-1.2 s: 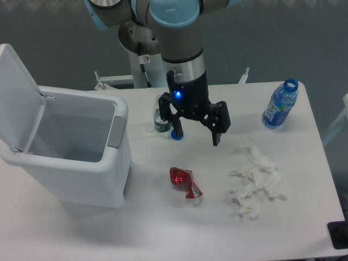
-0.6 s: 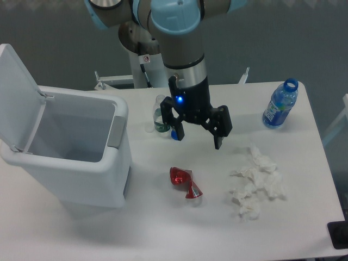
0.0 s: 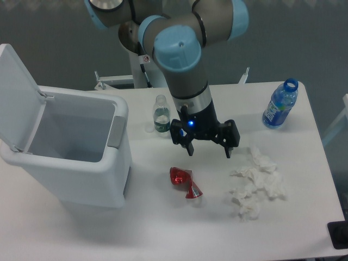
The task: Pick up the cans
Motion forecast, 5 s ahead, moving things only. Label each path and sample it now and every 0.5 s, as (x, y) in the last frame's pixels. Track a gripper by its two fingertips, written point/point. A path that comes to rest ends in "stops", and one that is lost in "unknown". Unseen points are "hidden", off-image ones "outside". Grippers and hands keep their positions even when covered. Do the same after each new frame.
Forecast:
gripper: (226, 156)/(192, 153) (230, 150)/(196, 156) (215, 172)/(184, 181) (207, 182)/(177, 191) (206, 184)/(178, 193) (207, 189)/(179, 198) (210, 191)/(182, 198) (211, 192)/(183, 198) (211, 193)/(183, 198) (210, 193)/(184, 198) (209, 193)/(186, 198)

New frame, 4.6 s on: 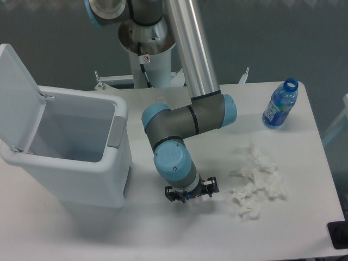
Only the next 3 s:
crushed red can: (185, 182) (187, 183) (188, 184) (189, 183) (198, 182) (204, 176) (193, 170)
gripper: (209, 193)/(184, 198) (209, 193)/(186, 198) (206, 194)/(188, 197) (205, 194)/(190, 197) (210, 193)/(194, 193) (218, 185)/(200, 183) (200, 183)/(184, 176)

